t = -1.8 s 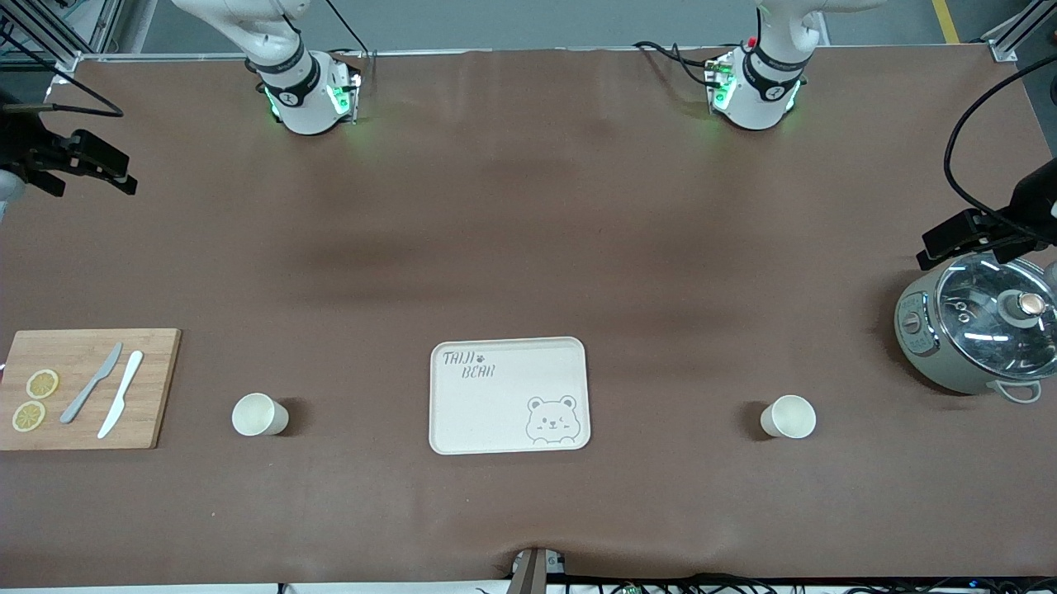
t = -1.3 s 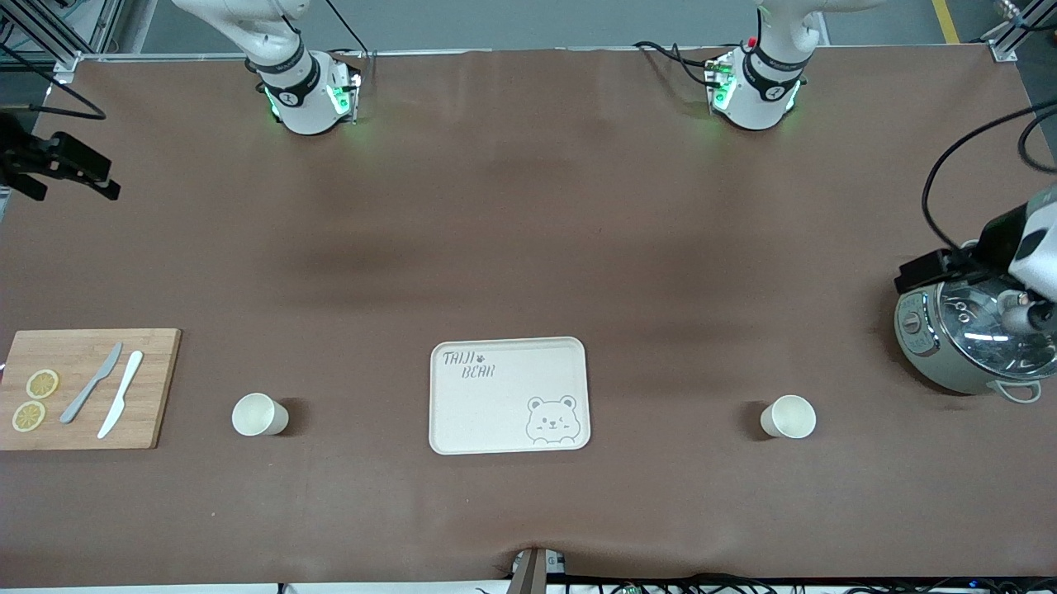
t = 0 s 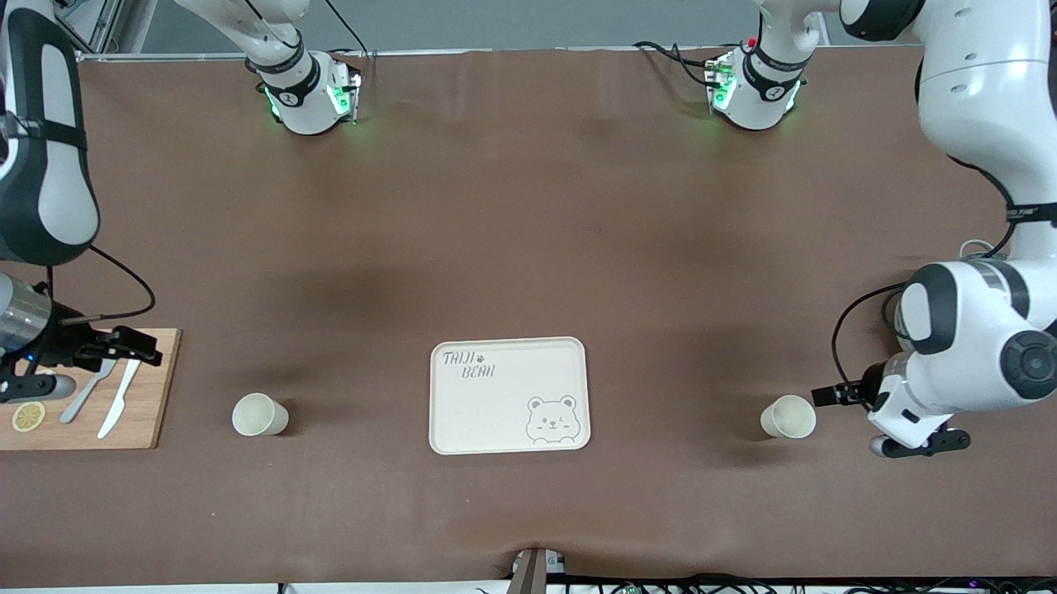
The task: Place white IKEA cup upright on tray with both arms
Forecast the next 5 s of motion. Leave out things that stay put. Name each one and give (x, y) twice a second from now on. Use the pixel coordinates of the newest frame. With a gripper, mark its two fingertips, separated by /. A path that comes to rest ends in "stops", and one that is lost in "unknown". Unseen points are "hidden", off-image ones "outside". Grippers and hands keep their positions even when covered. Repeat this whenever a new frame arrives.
white cup: (259, 414) (259, 414) (259, 414) (259, 414) (259, 414) (259, 414) (259, 414) (259, 414) (258, 411) (272, 407) (324, 400)
white cup: (788, 417) (788, 417) (788, 417) (788, 417) (788, 417) (772, 413) (720, 405) (655, 392) (607, 385) (572, 379) (566, 377)
robot's left gripper: (816, 400)/(864, 393) (798, 411)/(844, 404) (787, 413)/(828, 408) (801, 412)/(808, 411) (803, 418)/(804, 418) (788, 414)/(790, 413) (734, 403)/(736, 403) (670, 390)/(671, 389) (615, 385)/(616, 384) (582, 376)/(583, 375) (577, 372)/(580, 371)
robot's right gripper: (103, 367)/(158, 361) (137, 393)/(187, 391) (162, 397)/(208, 399) (192, 408)/(238, 410) (195, 412)/(239, 415) (205, 410)/(249, 412) (214, 410)/(257, 411) (228, 411)/(252, 411) (241, 412)/(243, 412) (249, 408)/(251, 408) (301, 395)/(303, 396)

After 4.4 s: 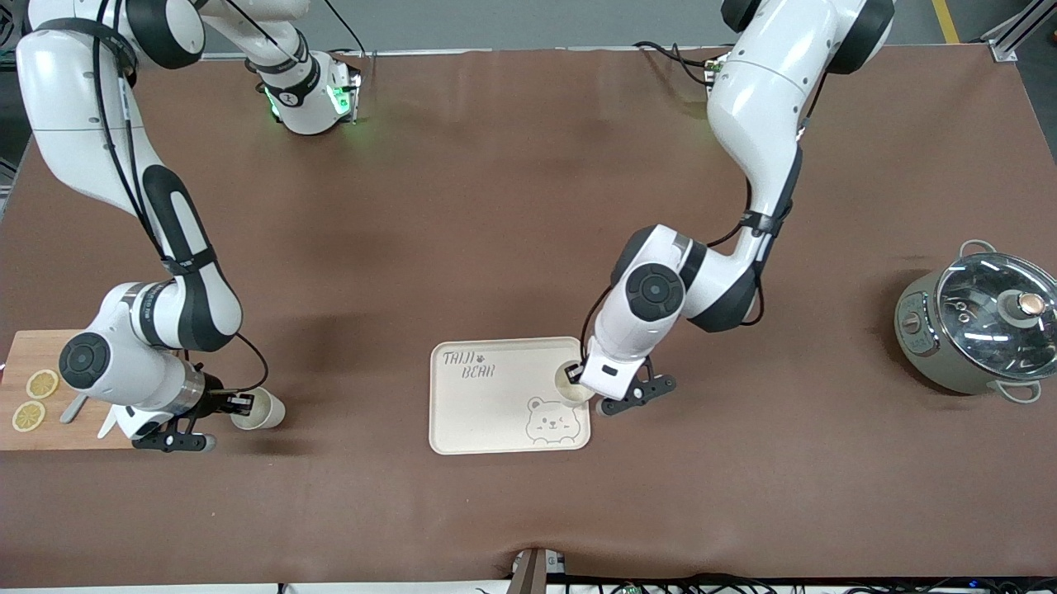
white cup: (258, 409) (309, 402) (354, 396) (391, 392) (429, 388) (450, 386) stops
robot's left gripper: (589, 379)/(590, 378) (578, 372)/(579, 371) (567, 378)/(592, 369) (570, 394)/(614, 377) (611, 402)/(656, 380) (682, 390)/(731, 367) (784, 356)/(839, 337) (874, 328)/(939, 319) (911, 315)/(981, 309) (943, 283)/(1016, 277) (935, 280)/(1008, 275)
robot's right gripper: (244, 410)/(246, 410) (278, 400)/(279, 400) (360, 385)/(361, 386) (411, 382)/(413, 383) (428, 382)/(430, 383) (443, 381)/(444, 381) (448, 380)/(450, 381) (438, 379)/(452, 386) (402, 371)/(445, 390) (336, 327)/(390, 343) (207, 269)/(271, 282)

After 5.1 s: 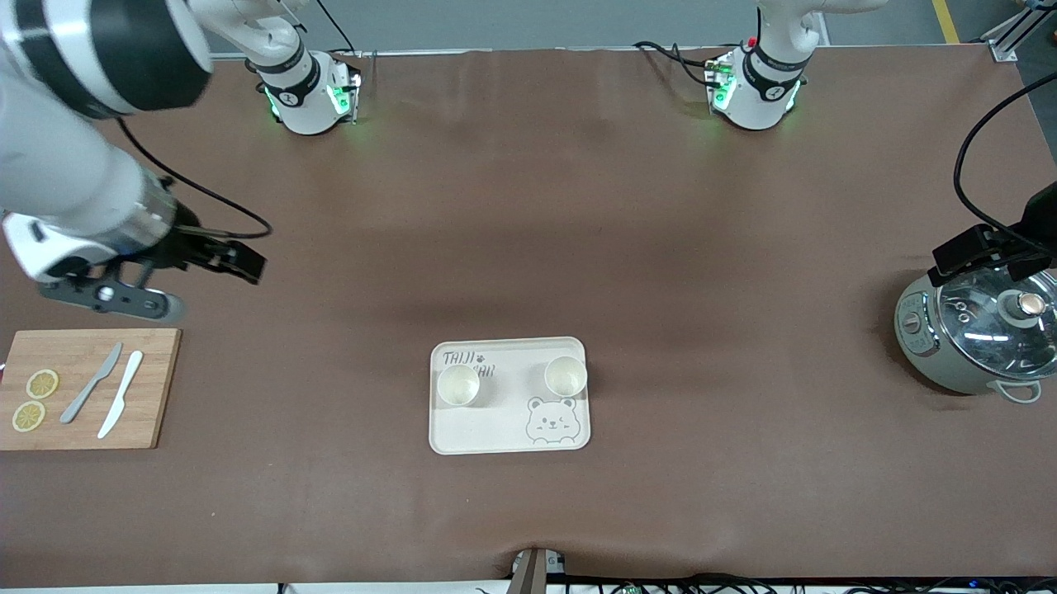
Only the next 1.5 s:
robot's right gripper: (191, 264)/(256, 276) (100, 271)/(168, 275) (102, 283)/(168, 284) (90, 284)/(155, 284)

